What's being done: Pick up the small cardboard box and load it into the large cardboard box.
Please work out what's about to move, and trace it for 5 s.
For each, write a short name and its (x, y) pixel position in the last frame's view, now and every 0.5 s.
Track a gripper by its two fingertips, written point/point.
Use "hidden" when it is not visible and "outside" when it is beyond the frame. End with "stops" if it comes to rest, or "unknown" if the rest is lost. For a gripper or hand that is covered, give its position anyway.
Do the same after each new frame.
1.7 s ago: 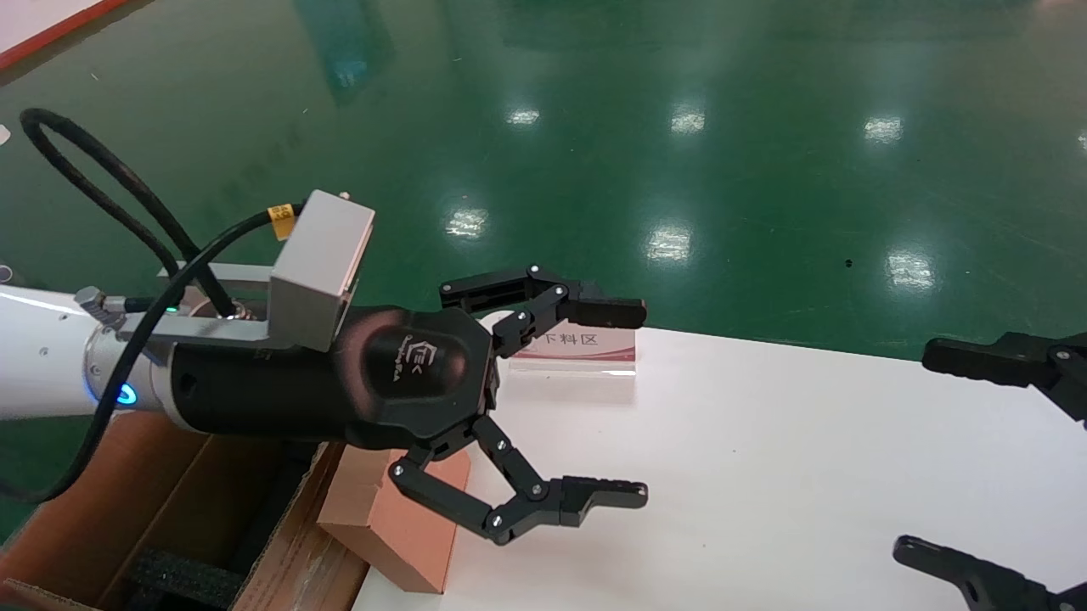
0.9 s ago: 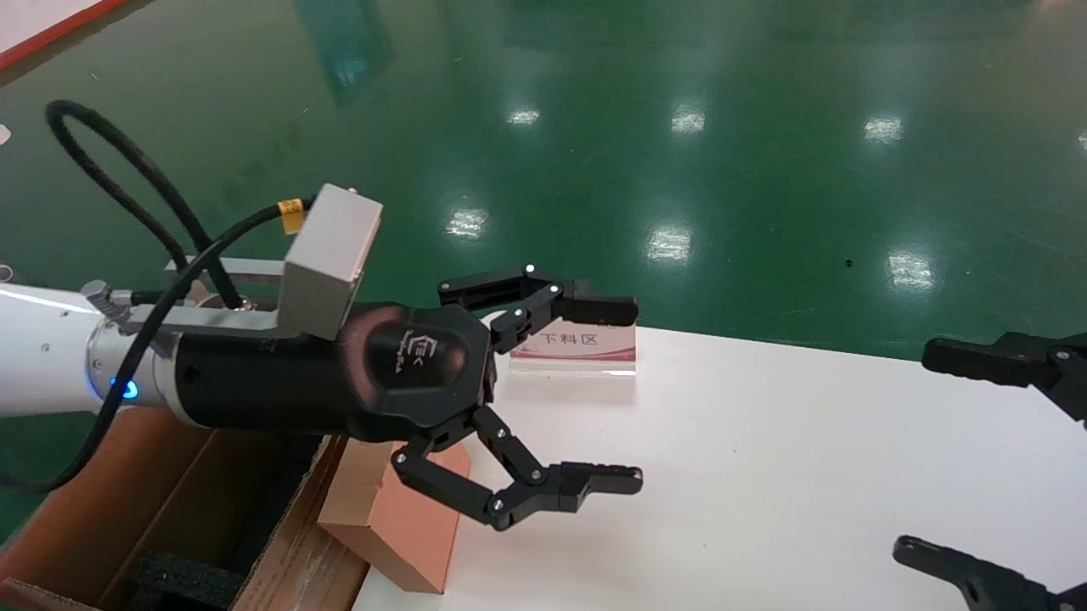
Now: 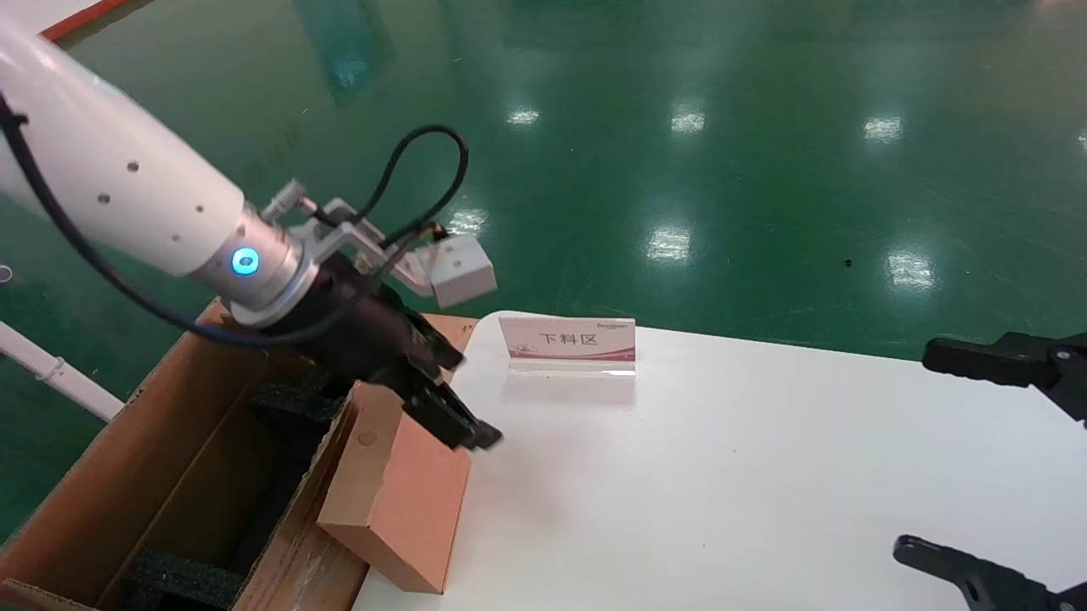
robot's left gripper: (515, 432)/(494, 360) (460, 410)/(422, 349) (439, 442)/(395, 387) (432, 464)/(386, 411) (431, 472)/(384, 420) (435, 468)/(387, 417) (428, 470)/(380, 418) stops

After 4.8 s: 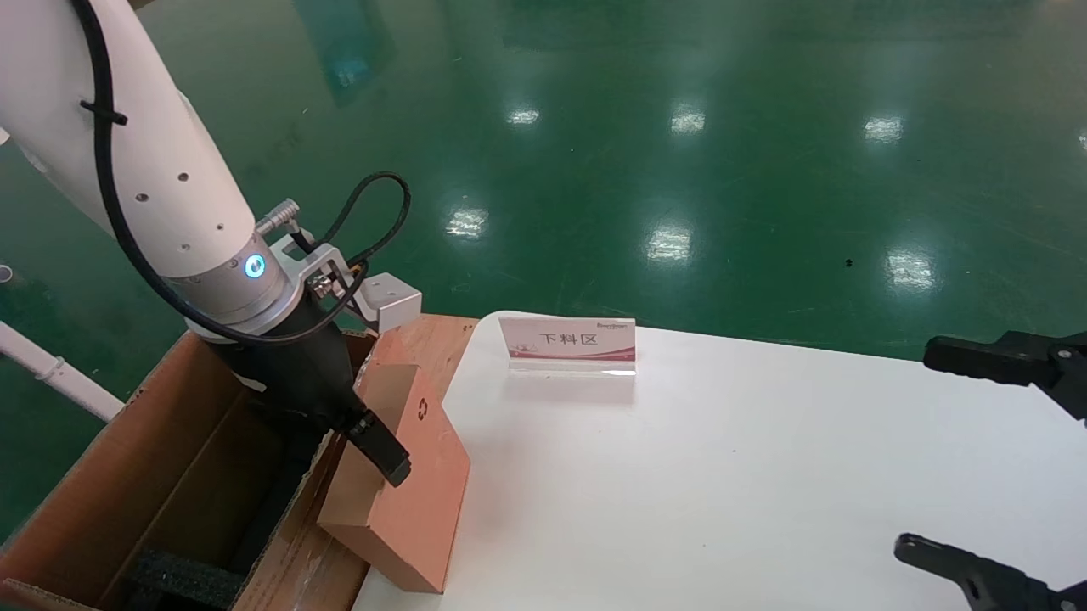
small cardboard box: (396, 477) (390, 478) (383, 480) (385, 480) (388, 480) (392, 480) (392, 480) (391, 481) (401, 449) (372, 282) (190, 265)
robot's left gripper: (422, 471)/(374, 420) (414, 486)/(368, 436) (409, 495)/(365, 447) (416, 496)/(372, 448) (423, 464)/(377, 416) (438, 464)/(394, 414) (441, 468)/(398, 418) (438, 465)/(402, 423) (437, 438)/(417, 416) (401, 269)/(387, 252) (232, 215)/(218, 197)
robot's right gripper: outside outside outside outside outside outside outside outside (1066, 606)/(1077, 498) (1057, 560)/(1061, 531) (1058, 550)/(1059, 539)

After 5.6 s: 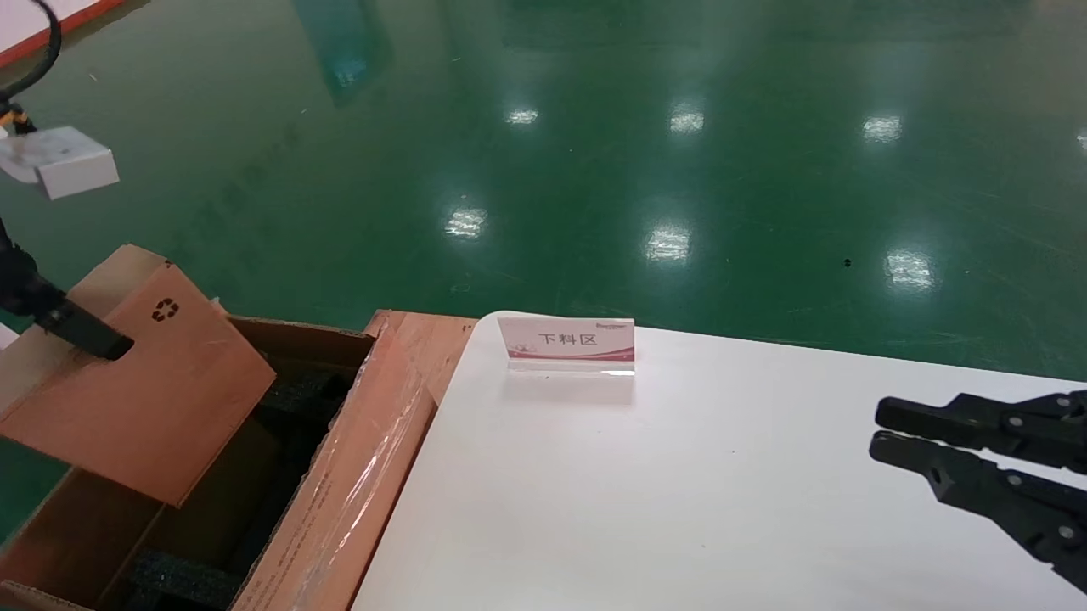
small cardboard box: (127, 377) (129, 443) (124, 468) (120, 456) (126, 458) (143, 463) (156, 470) (155, 470) (231, 501) (243, 514) (243, 514)
robot's left gripper: (150, 345)/(136, 331) (163, 410)/(149, 398) (163, 419)/(148, 408) (160, 409)/(145, 399) (163, 416)/(150, 408) (170, 425)/(159, 419) (179, 433)/(168, 427) (182, 435)/(168, 427) (191, 435)/(161, 419) (290, 374)/(252, 342) (386, 317)/(347, 270)
robot's right gripper: (1057, 555)/(1060, 535) (1062, 591)/(1071, 507) outside outside stops

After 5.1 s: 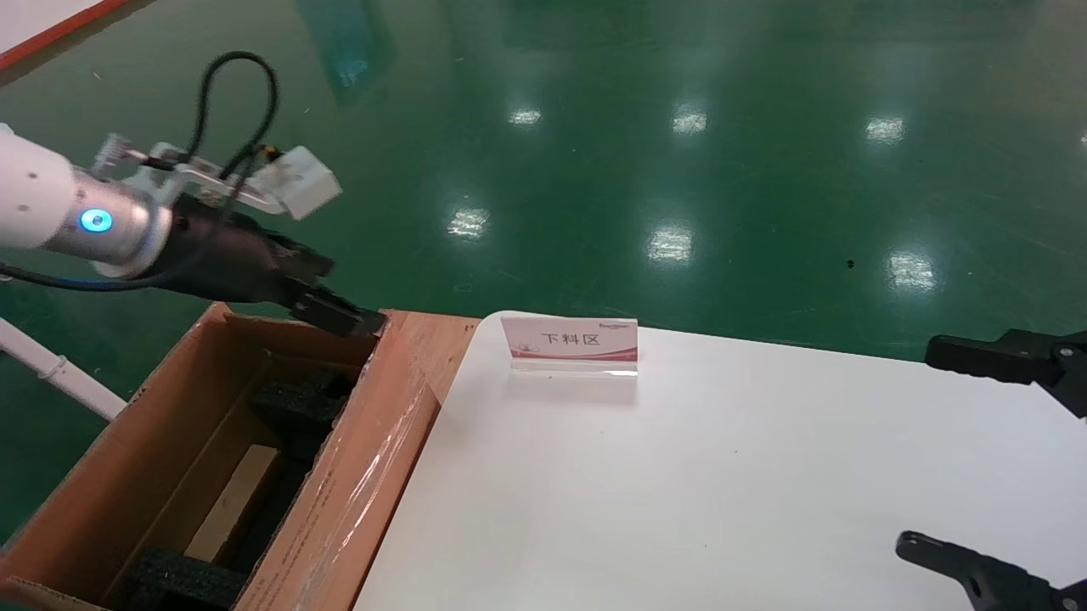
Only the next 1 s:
robot's left gripper: (404, 320)/(366, 271) (515, 373)/(489, 309) (613, 435)/(597, 346)

